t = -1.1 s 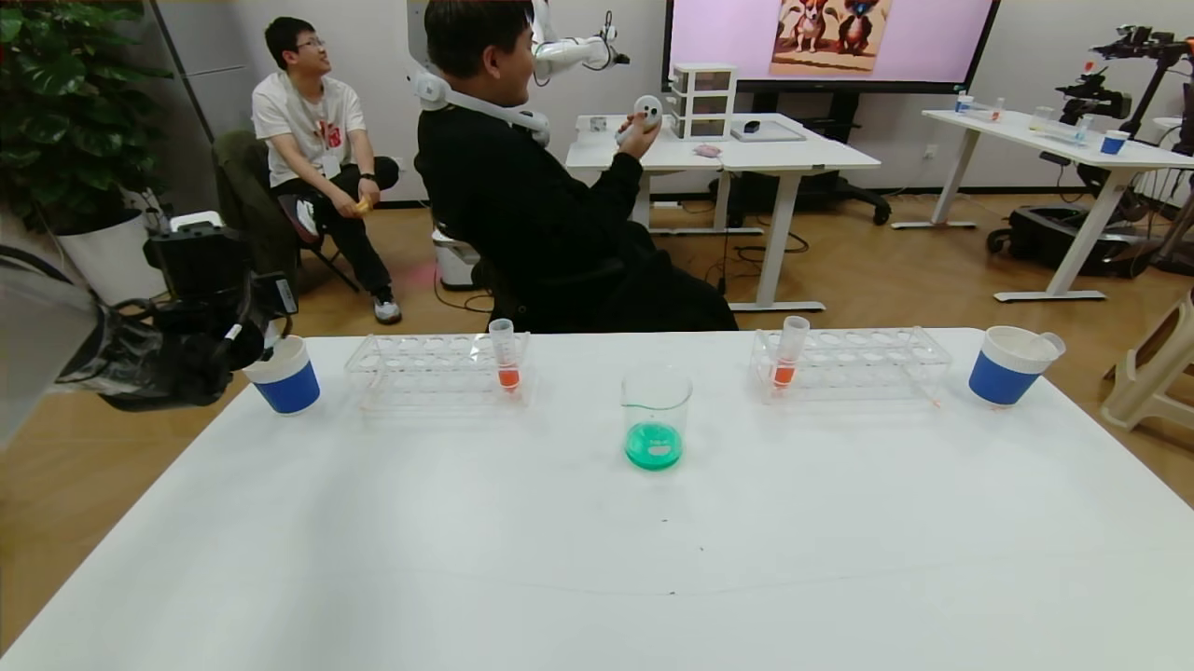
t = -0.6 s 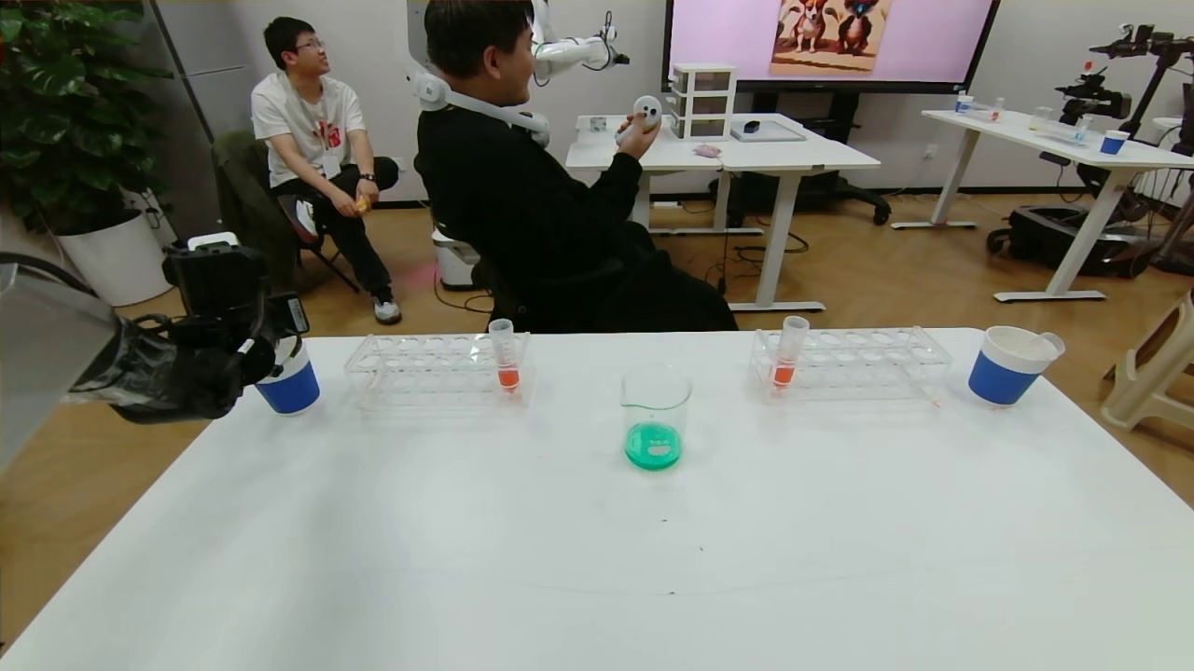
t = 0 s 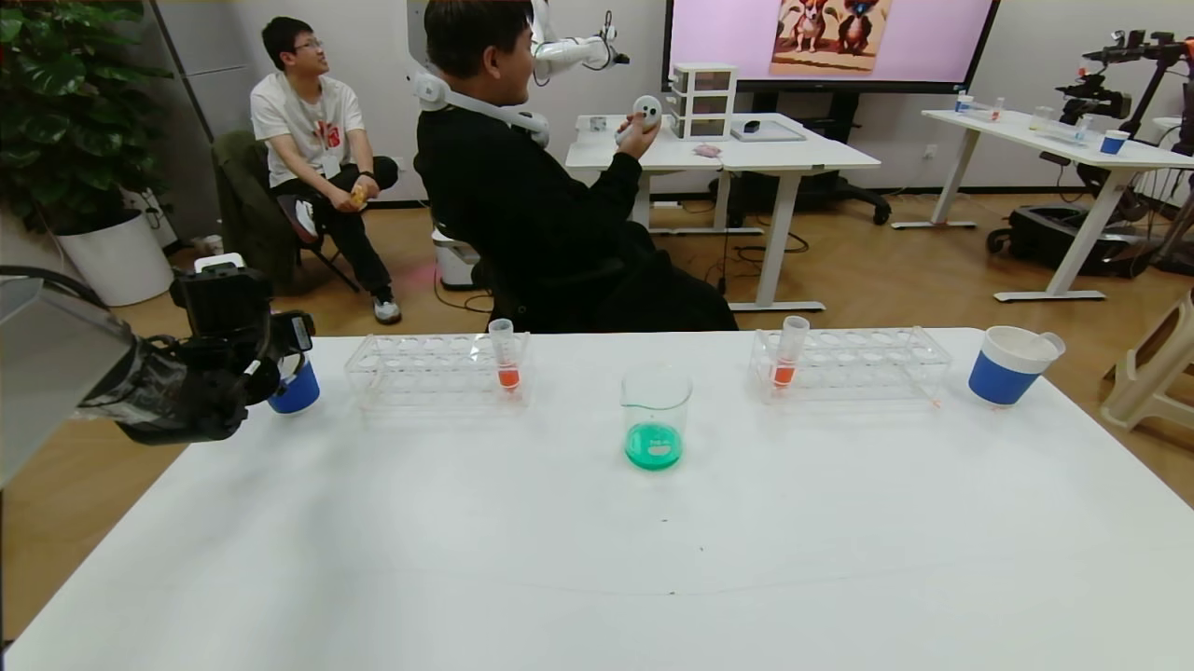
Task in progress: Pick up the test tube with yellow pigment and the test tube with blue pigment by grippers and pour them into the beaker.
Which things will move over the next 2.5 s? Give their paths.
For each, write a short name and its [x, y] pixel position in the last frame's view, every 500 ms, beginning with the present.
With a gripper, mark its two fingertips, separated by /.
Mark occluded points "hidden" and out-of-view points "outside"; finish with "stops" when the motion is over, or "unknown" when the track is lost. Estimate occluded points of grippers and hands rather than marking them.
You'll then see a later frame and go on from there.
left gripper: [256, 356]/[310, 349] [245, 300]/[329, 293] [258, 221]/[373, 210] outside outside outside

